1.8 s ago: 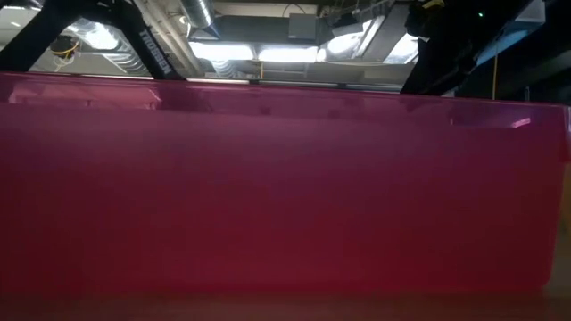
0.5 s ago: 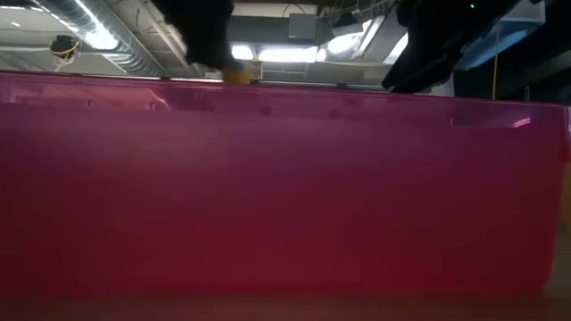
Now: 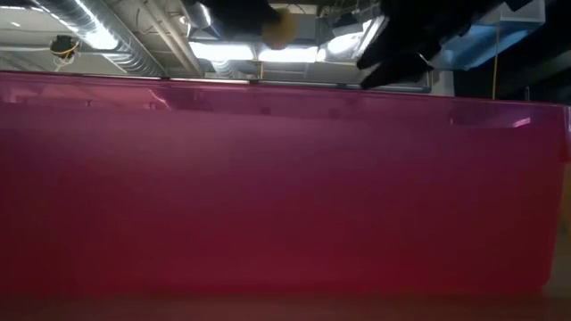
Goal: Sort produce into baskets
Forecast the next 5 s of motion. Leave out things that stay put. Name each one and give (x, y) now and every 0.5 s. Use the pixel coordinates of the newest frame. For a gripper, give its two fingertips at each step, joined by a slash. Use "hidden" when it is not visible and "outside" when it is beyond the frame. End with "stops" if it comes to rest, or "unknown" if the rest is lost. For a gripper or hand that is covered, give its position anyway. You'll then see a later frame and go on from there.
round yellow fruit: (277, 29) (289, 30) (294, 43) (300, 53) (310, 40) (315, 11) (316, 0) (316, 2) (345, 29) (386, 64) hidden
robot's left gripper: (277, 30)/(278, 20) (293, 27)/(294, 14) (290, 47)/(293, 34) (296, 57)/(299, 40) (305, 45)/(307, 28) outside outside outside (289, 21)/outside (265, 61)/(260, 41) (265, 61)/(262, 42)
robot's right gripper: (358, 62)/(362, 83) (348, 51)/(349, 74) (344, 41)/(342, 62) (343, 41)/(344, 54) (334, 16)/(333, 36) outside/(318, 20) outside/(310, 8) outside/(311, 9) (331, 15)/(331, 27) (435, 105)/(434, 112) (476, 140)/(478, 140)

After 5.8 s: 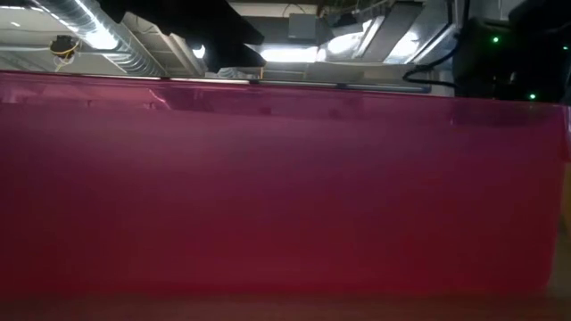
robot's left gripper: (265, 62)/(262, 42) (264, 63)/(262, 42) (274, 69)/(275, 50) (278, 110)/(291, 102) (289, 151)/(307, 151) (280, 180)/(298, 182) (284, 187)/(302, 188) (282, 197)/(296, 199) (286, 195)/(297, 197) (296, 172)/(307, 174) (308, 141)/(318, 140)
robot's right gripper: (506, 197)/(507, 194) (501, 186)/(504, 184) (403, 119)/(412, 126) (376, 109)/(385, 114) (378, 123)/(386, 124) (377, 124)/(386, 125) (376, 123)/(385, 124) (376, 123)/(385, 124) (377, 123)/(385, 124) (377, 124)/(386, 125) (381, 127)/(388, 127)

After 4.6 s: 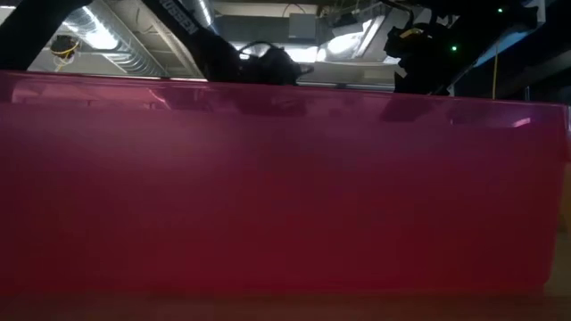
yellow lemon: hidden hidden (325, 103) (313, 87) (302, 71) (296, 69) (294, 78) (294, 79) (296, 76) (298, 74) (305, 77)
robot's left gripper: (298, 166)/(308, 167) (311, 133)/(321, 132) (318, 107)/(326, 106) (330, 80)/(338, 78) (304, 69)/(310, 63) (287, 87)/(290, 87) (285, 90)/(287, 93) (285, 90)/(287, 93) (289, 82)/(291, 85) stops
robot's right gripper: (377, 124)/(386, 125) (381, 127)/(389, 128) (385, 130)/(392, 130) (386, 131)/(393, 130) (379, 124)/(385, 127) (351, 66)/(351, 92) (311, 58)/(319, 91) (304, 43)/(314, 84) (290, 53)/(302, 92) (288, 56)/(294, 79) (289, 63)/(294, 79)

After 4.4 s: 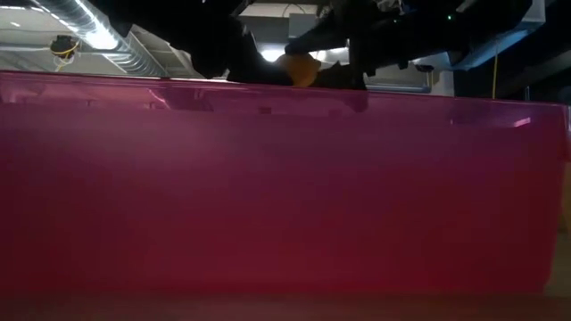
yellow lemon: (297, 73) (304, 77) (324, 79) (385, 77) hidden hidden hidden hidden hidden hidden hidden
robot's left gripper: (289, 79)/(291, 82) (288, 84)/(290, 86) (275, 69)/(276, 69) (258, 66)/(257, 62) (259, 65)/(258, 61) (259, 65)/(258, 61) (258, 66)/(257, 62) (255, 70)/(254, 66) (199, 97)/(196, 90) (169, 86)/(165, 79) (112, 111)/(112, 108)
robot's right gripper: (287, 53)/(295, 81) (289, 60)/(294, 77) (314, 57)/(319, 71) (397, 58)/(396, 72) (462, 110)/(466, 117) (451, 153)/(457, 153) (456, 184)/(461, 179) (449, 181)/(458, 174) (389, 138)/(403, 143) (379, 132)/(392, 136) (375, 129)/(388, 134)

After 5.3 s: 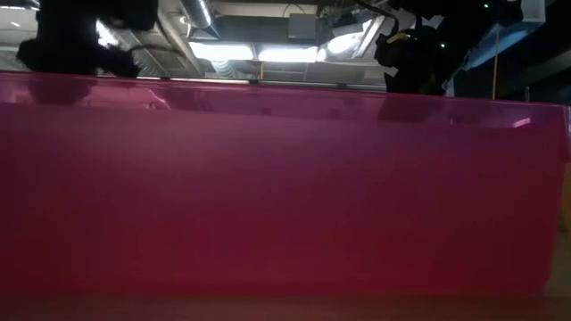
robot's left gripper: (59, 138)/(56, 141) (32, 158)/(26, 170) (8, 166)/outside (8, 171)/outside (11, 175)/outside (29, 155)/(7, 166) (27, 153)/(13, 169) (11, 164)/outside (8, 167)/outside (19, 179)/outside (32, 152)/(21, 159)

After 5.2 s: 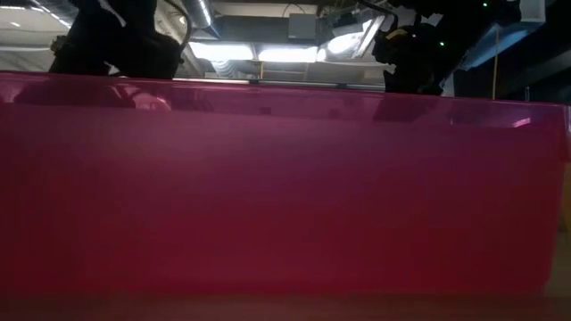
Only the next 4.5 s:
robot's left gripper: (38, 154)/(29, 164) (48, 175)/(36, 181) (50, 178)/(30, 179) (59, 169)/(39, 169) (101, 120)/(86, 113) (108, 125)/(96, 118) (59, 144)/(38, 149) (16, 165)/outside outside (40, 195)/(5, 202)

